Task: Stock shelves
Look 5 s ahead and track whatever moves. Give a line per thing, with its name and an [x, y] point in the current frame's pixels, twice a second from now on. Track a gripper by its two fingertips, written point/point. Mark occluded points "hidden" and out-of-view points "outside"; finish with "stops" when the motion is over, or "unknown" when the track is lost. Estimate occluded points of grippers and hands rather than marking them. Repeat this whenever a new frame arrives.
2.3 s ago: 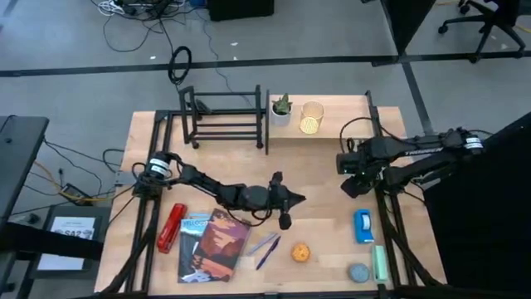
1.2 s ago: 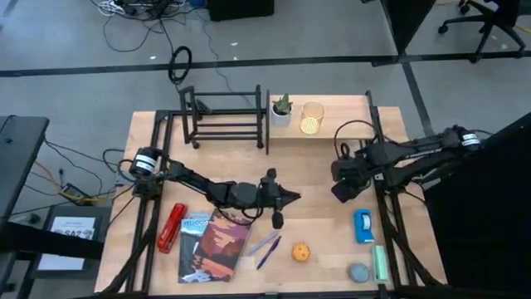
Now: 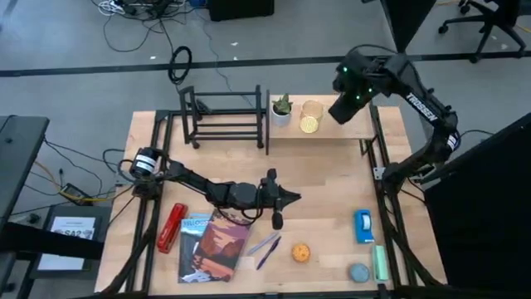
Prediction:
black mesh pen cup: [345, 107] [348, 108] [352, 109] [355, 110] [359, 108] stops
light blue pen: [262, 243] [262, 243] [262, 243] [262, 243] [262, 243] [262, 243] [262, 243] [262, 243] [264, 242] [273, 232] [279, 217]
left gripper: [301, 195]/[301, 198] [301, 196]/[301, 198] [301, 197]/[301, 199] [301, 198]/[301, 200] [300, 198]/[300, 201] [288, 205]/[288, 208] [266, 225]/[268, 232] [256, 241]/[261, 251] [260, 240]/[264, 245] [271, 231]/[273, 234] [276, 218]/[278, 220]
right gripper: [344, 96]/[348, 99] [346, 96]/[351, 99] [348, 97]/[353, 100] [350, 97]/[355, 100] [346, 115]/[354, 125] [328, 156]/[335, 168] [296, 208]/[299, 218] [279, 220]/[285, 232] [279, 227]/[285, 240] [290, 230]/[294, 240] [295, 219]/[298, 228]

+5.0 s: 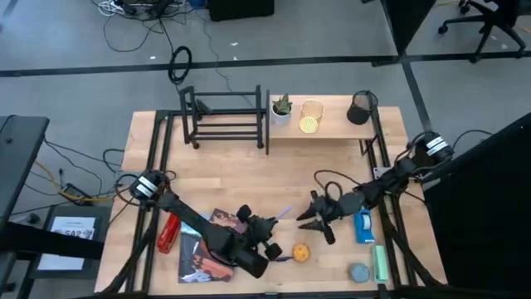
light blue pen: [279, 217] [286, 217] [289, 217] [297, 201] [305, 181] [307, 145] [308, 109] [309, 105] [307, 113] [306, 117] [309, 121]
left gripper: [276, 218]/[278, 220] [283, 218]/[285, 221] [285, 218]/[287, 221] [276, 212]/[284, 220] [270, 207]/[281, 218] [273, 203]/[281, 216] [275, 200]/[281, 214] [280, 198]/[283, 213] [284, 198]/[284, 214] [285, 198]/[285, 214] [282, 203]/[278, 218]
right gripper: [295, 219]/[298, 228] [291, 199]/[297, 216] [285, 206]/[291, 220] [294, 194]/[297, 203] [301, 177]/[301, 181] [302, 138]/[303, 142] [304, 99]/[304, 103] [304, 99]/[304, 102] [306, 99]/[304, 104] [313, 83]/[308, 92] [312, 137]/[311, 147]

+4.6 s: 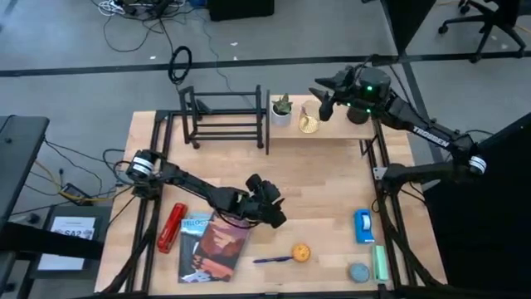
dark blue pen: [273, 259] [273, 259] [273, 259] [273, 259] [273, 259] [274, 261] [277, 262] [275, 257] [277, 249] [281, 246] [285, 242]
left gripper: [285, 198]/[285, 214] [281, 204]/[276, 219] [261, 253]/[261, 269] [272, 257]/[272, 273] [271, 255]/[271, 268] [275, 257]/[277, 266] [283, 260]/[284, 264] [281, 253]/[282, 257] [290, 241]/[290, 243] [291, 238]/[292, 242] [293, 236]/[294, 240]
right gripper: [314, 80]/[309, 89] [312, 151]/[312, 161] [310, 221]/[311, 229] [306, 286]/[311, 293] [314, 292]/[323, 297] [318, 292]/[325, 297] [318, 292]/[325, 297] [315, 291]/[324, 297] [310, 257]/[310, 269] [308, 243]/[310, 259] [305, 230]/[310, 248]

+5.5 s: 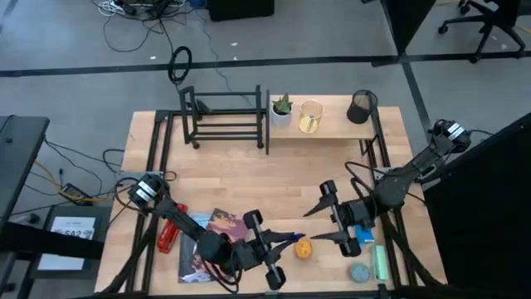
dark blue pen: [289, 238] [290, 237] [291, 237] [300, 216] [322, 136] [349, 88] hidden hidden [367, 107] stops
left gripper: [295, 233]/[296, 238] [295, 231]/[297, 237] [296, 231]/[297, 238] [287, 216]/[295, 226] [273, 184]/[284, 192] [302, 191]/[309, 200] [311, 200]/[317, 209] [312, 201]/[317, 210] [313, 200]/[317, 209] [285, 209]/[291, 219] [251, 221]/[259, 231]
right gripper: [303, 216]/[310, 238] [295, 221]/[302, 242] [293, 229]/[298, 238] [295, 215]/[297, 219] [318, 133]/[318, 138] [343, 83]/[344, 88] [356, 87]/[358, 91] [359, 92]/[364, 97] [358, 80]/[363, 97] [333, 129]/[338, 144] [302, 192]/[307, 202]

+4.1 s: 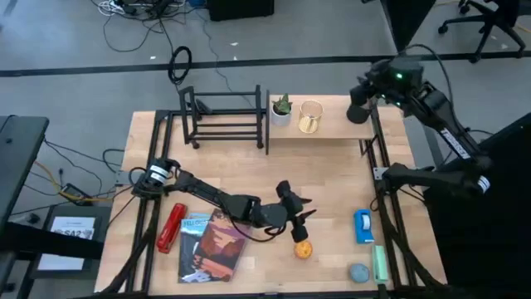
red and purple book: [221, 245] [221, 245] [221, 245] [221, 245] [221, 245] [222, 245] [226, 246] [233, 245] [239, 244] [241, 242] [240, 233]
Yellowstone book: [202, 248] [202, 248] [202, 248] [202, 248] [202, 248] [202, 248] [207, 250] [210, 252] [212, 250] stops
left gripper: [313, 200]/[317, 209] [279, 212]/[285, 221] [244, 223]/[253, 233] [211, 234]/[221, 242] [194, 230]/[202, 237] [197, 232]/[203, 238] [204, 234]/[207, 240] [211, 237]/[214, 243] [217, 235]/[221, 241] [226, 234]/[229, 239] [233, 229]/[236, 233]
right gripper: [358, 78]/[363, 97] [327, 141]/[332, 156] [296, 205]/[300, 214] [275, 245]/[279, 253] [265, 255]/[269, 262] [256, 243]/[256, 251] [249, 227]/[251, 235] [249, 219]/[251, 227] [256, 219]/[258, 227] [258, 223]/[260, 231] [263, 221]/[265, 229]

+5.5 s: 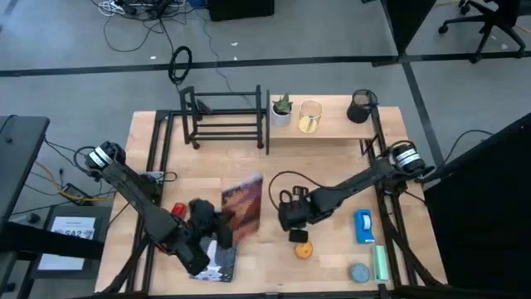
red and purple book: [241, 212] [243, 140] [237, 91] [236, 87] [244, 97] [248, 100] [254, 102] [257, 103] [258, 105] stops
left gripper: [232, 213]/[235, 216] [236, 157]/[239, 159] [236, 107]/[240, 107] [237, 98]/[241, 98] [244, 102]/[248, 102] [247, 104]/[251, 104] [252, 105]/[256, 105] [255, 107]/[259, 107] [254, 107]/[262, 107] [252, 104]/[265, 107] [240, 143]/[254, 150]
right gripper: [280, 218]/[283, 225] [300, 215]/[305, 228] [304, 213]/[309, 228] [301, 212]/[307, 227] [300, 213]/[305, 228] [300, 213]/[305, 228] [300, 213]/[305, 228] [299, 212]/[305, 227] [298, 212]/[304, 227] [297, 212]/[303, 227] [298, 216]/[304, 231]

